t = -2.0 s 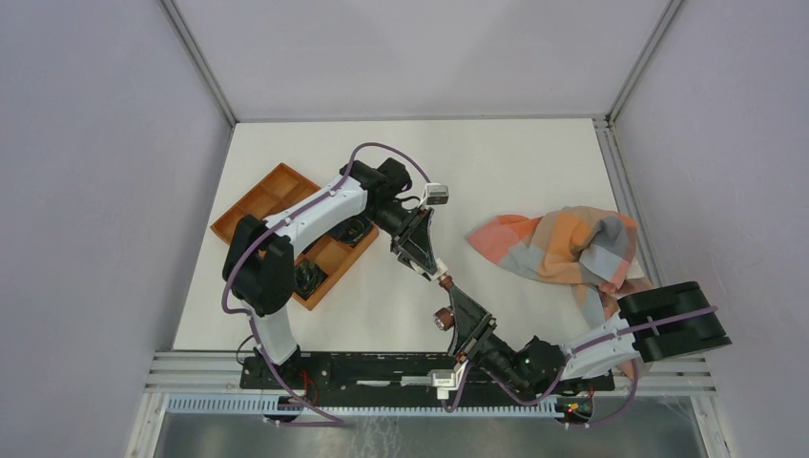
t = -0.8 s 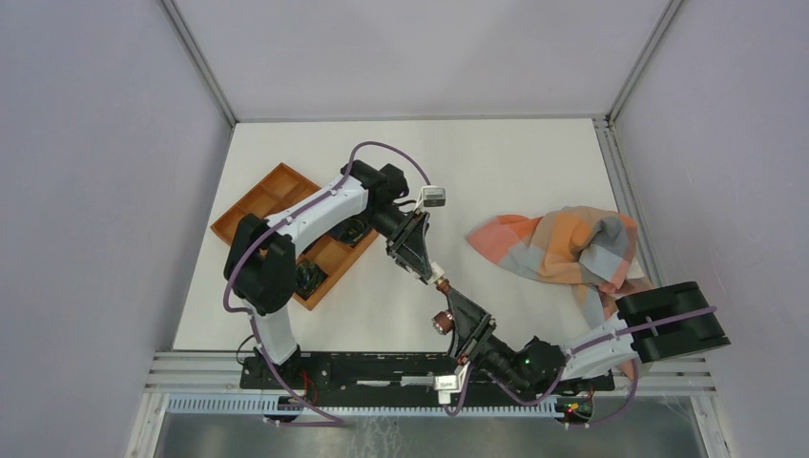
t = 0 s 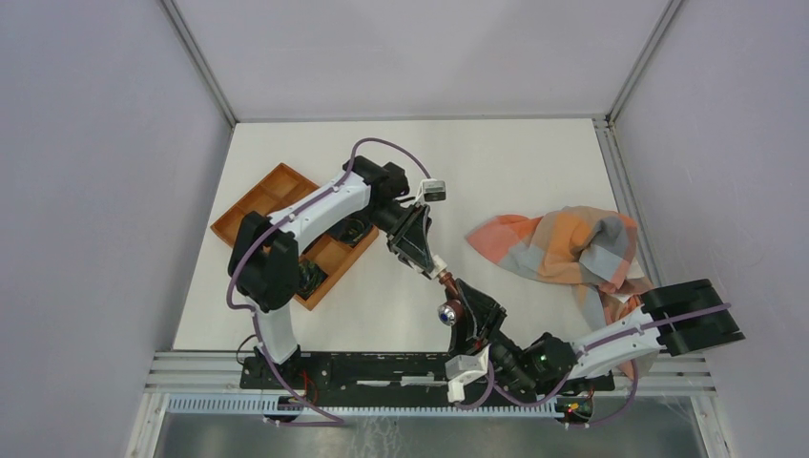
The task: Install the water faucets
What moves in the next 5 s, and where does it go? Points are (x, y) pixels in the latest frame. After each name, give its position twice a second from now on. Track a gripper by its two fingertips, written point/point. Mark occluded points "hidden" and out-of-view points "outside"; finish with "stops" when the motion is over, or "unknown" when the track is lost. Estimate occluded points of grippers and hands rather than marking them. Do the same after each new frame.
brown faucet: (453, 302) (455, 296) (458, 290) (463, 281) (469, 273) (473, 266) (470, 256) (467, 242) (458, 239) (453, 239) (449, 240)
white pipe fitting: (431, 264) (432, 262) (432, 258) (432, 251) (431, 246) (430, 242) (426, 237) (424, 226) (413, 226) (410, 229) (408, 232)
robot's left gripper: (434, 277)/(433, 272) (436, 274)/(435, 269) (437, 271)/(435, 267) (438, 266)/(435, 263) (439, 260)/(433, 263) (440, 255)/(433, 260) (437, 246)/(429, 255) (434, 232)/(427, 242) (426, 228)/(425, 244) (421, 225)/(421, 244) (419, 228)/(418, 248)
robot's right gripper: (447, 286)/(455, 279) (443, 287)/(454, 278) (444, 284)/(456, 275) (444, 279)/(456, 271) (451, 267)/(462, 261) (451, 263)/(459, 258) (448, 254)/(453, 251) (445, 241)/(447, 240) (438, 242)/(437, 243) (433, 240)/(430, 244) (432, 243)/(428, 248)

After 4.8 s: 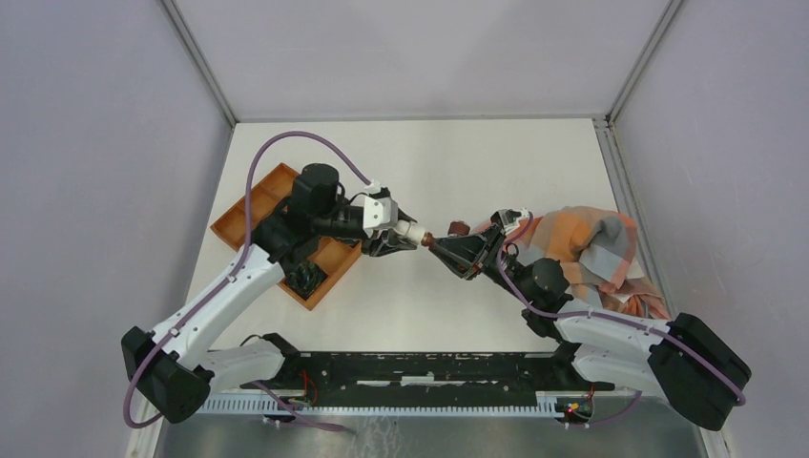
brown faucet: (450, 239) (448, 241) (444, 243) (439, 238) (438, 231) (439, 225) (440, 225) (439, 227) (437, 231) (430, 240) (427, 245)
white pipe fitting: (408, 232) (406, 234) (402, 235) (396, 229) (395, 222) (396, 214) (396, 214) (395, 216) (393, 217) (386, 224) (384, 228)
robot's left gripper: (419, 227)/(419, 247) (418, 228)/(417, 248) (414, 231)/(414, 251) (411, 227)/(412, 245) (404, 221)/(405, 237) (408, 217)/(409, 228) (408, 218)/(409, 227) (407, 219)/(408, 228) (407, 223)/(408, 231) (400, 225)/(402, 237) (398, 233)/(399, 248)
robot's right gripper: (432, 242)/(429, 247) (431, 243)/(426, 249) (428, 248)/(424, 254) (425, 261)/(417, 273) (443, 263)/(440, 266) (472, 253)/(498, 217) (446, 261)/(465, 220) (433, 252)/(446, 217) (434, 243)/(439, 224) (426, 238)/(428, 232) (426, 249)/(424, 252)

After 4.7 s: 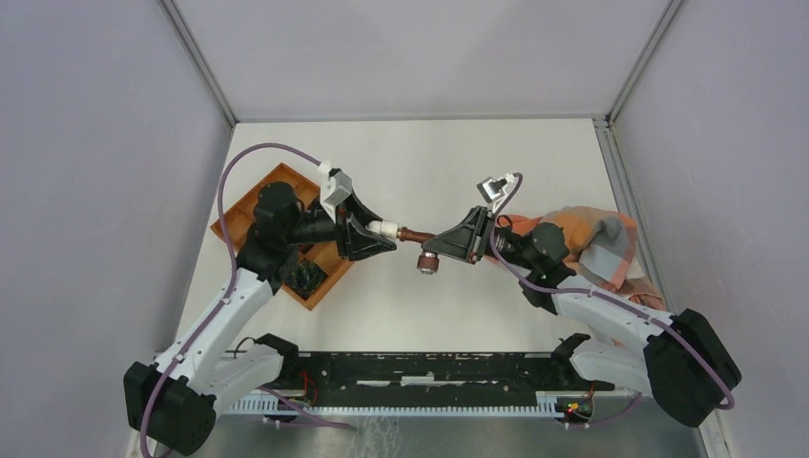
brown faucet: (426, 247) (429, 243) (432, 240) (432, 232) (433, 230) (434, 224) (431, 219) (428, 228) (426, 235) (425, 240) (421, 243)
white pipe fitting: (382, 230) (385, 226) (388, 222) (389, 215) (389, 213) (389, 210) (388, 214) (388, 223) (388, 225) (392, 221) (392, 215)
robot's left gripper: (395, 229)/(397, 244) (400, 234)/(401, 249) (403, 228)/(403, 240) (402, 219)/(403, 227) (401, 218)/(403, 225) (401, 216)/(403, 223) (400, 218)/(403, 225) (398, 230)/(400, 238) (398, 231)/(400, 239) (402, 225)/(404, 231) (403, 217)/(405, 223)
robot's right gripper: (423, 245)/(422, 244) (433, 250)/(423, 258) (444, 263)/(439, 266) (456, 263)/(467, 242) (448, 255)/(455, 239) (427, 262)/(426, 246) (428, 248)/(426, 224) (414, 233)/(429, 210) (412, 252)/(421, 228) (419, 255)/(426, 231) (420, 258)/(433, 236)

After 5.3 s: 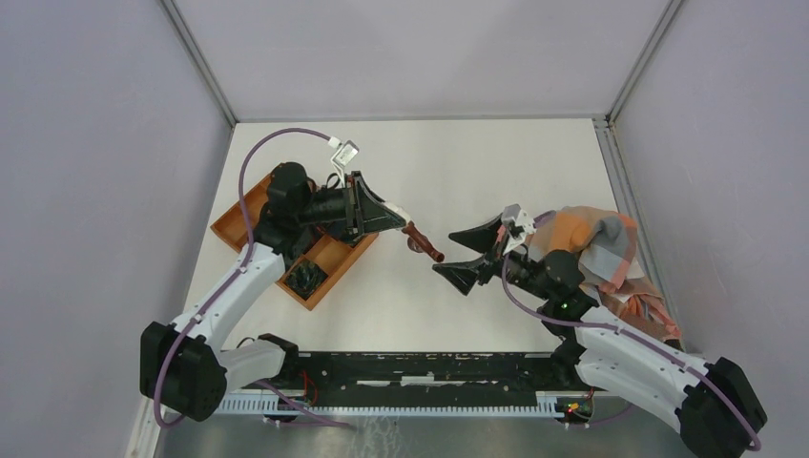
brown faucet: (422, 243) (425, 236) (423, 234) (412, 243) (403, 251) (405, 246) (408, 240) (405, 227) stops
white pipe fitting: (393, 213) (395, 209) (396, 208) (391, 211) (385, 213) (384, 211) (382, 207) (379, 199) (377, 197) (378, 202) (378, 204)
robot's left gripper: (403, 215)/(405, 220) (405, 210)/(407, 210) (405, 209)/(407, 209) (401, 209)/(402, 211) (402, 222)/(402, 227) (399, 215)/(401, 218) (391, 206)/(395, 206) (385, 192)/(390, 188) (382, 196)/(388, 189) (384, 199)/(390, 191) (386, 203)/(392, 195)
robot's right gripper: (434, 263)/(449, 235) (426, 257)/(448, 227) (421, 246)/(436, 226) (412, 242)/(415, 236) (405, 263)/(404, 263) (415, 255)/(407, 266) (434, 259)/(428, 263) (435, 262)/(456, 231) (439, 265)/(461, 232) (436, 250)/(434, 240) (416, 238)/(407, 233)

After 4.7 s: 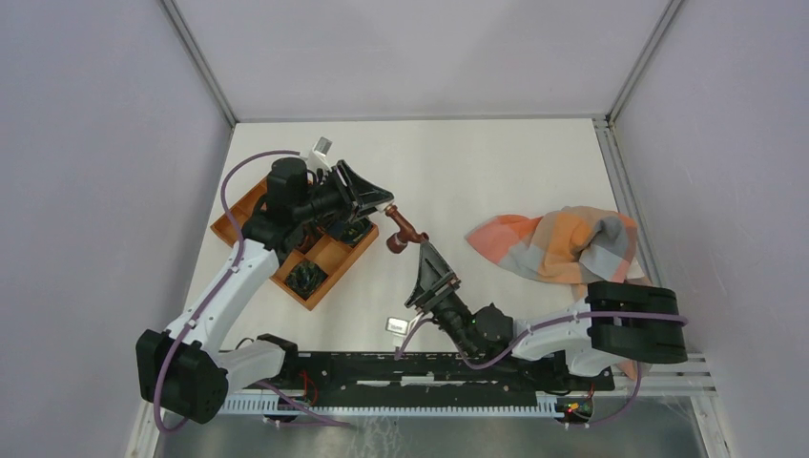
robot's right gripper: (427, 246)/(421, 241) (406, 235)/(398, 231) (401, 233)/(402, 228) (399, 230)/(407, 220) (412, 223)/(415, 220) (425, 219)/(445, 212) (426, 252)/(452, 212) (425, 270)/(437, 235) (398, 263)/(419, 227) (407, 233)/(413, 228) (406, 234)/(410, 231)

